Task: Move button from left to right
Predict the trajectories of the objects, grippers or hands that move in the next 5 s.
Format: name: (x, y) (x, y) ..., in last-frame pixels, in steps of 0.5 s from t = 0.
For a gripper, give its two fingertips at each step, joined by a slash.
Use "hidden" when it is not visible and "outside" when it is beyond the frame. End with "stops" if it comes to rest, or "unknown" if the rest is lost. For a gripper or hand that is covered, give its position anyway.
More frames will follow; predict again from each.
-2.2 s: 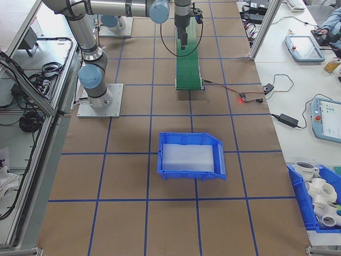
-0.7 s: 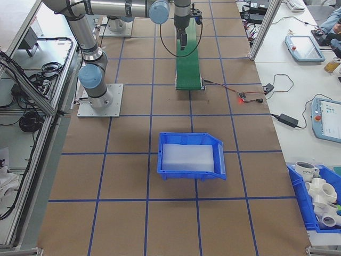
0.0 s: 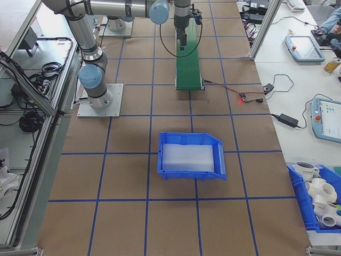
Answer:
robot's left gripper: outside outside outside/(174, 1) (173, 1)/(173, 1) outside outside (189, 3)/(189, 3) (188, 11)/(188, 11) (188, 12)/(187, 15) (188, 12)/(187, 18) (185, 6)/(183, 12)

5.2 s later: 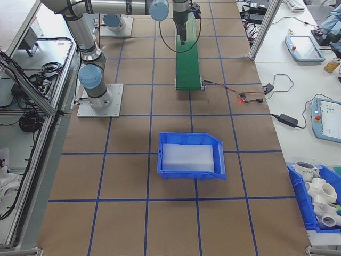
robot's left gripper: (183, 2)/(181, 9) outside/(180, 7) outside/(179, 5) outside/(177, 3) outside/(173, 2) outside/(169, 1) stops
robot's right gripper: (180, 36)/(183, 46) (180, 36)/(183, 46) (180, 36)/(184, 46) (180, 37)/(183, 47) (183, 45)/(187, 55) (185, 52)/(188, 63) (185, 53)/(187, 65) (186, 53)/(187, 65) (187, 53)/(186, 65) (189, 53)/(187, 65) (189, 58)/(187, 68)

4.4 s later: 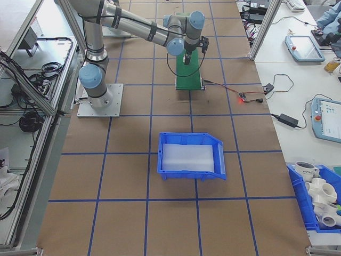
green-capped push button: hidden hidden (188, 69) (193, 71) (198, 78) (201, 97) (198, 123) (191, 153) (190, 156) stops
robot's right gripper: (189, 52)/(187, 64) (189, 55)/(187, 67) (188, 68)/(188, 68) (191, 71)/(191, 71) (201, 76)/(201, 76) (204, 98)/(204, 98) (197, 131)/(197, 131) (187, 154)/(196, 156) (182, 154)/(199, 159) (179, 135)/(197, 140) (174, 98)/(189, 108)

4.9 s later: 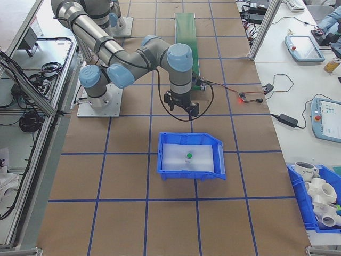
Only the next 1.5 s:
robot's right gripper: (173, 109)/(190, 117) (180, 63)/(191, 74) (180, 34)/(185, 45) (180, 32)/(184, 43)

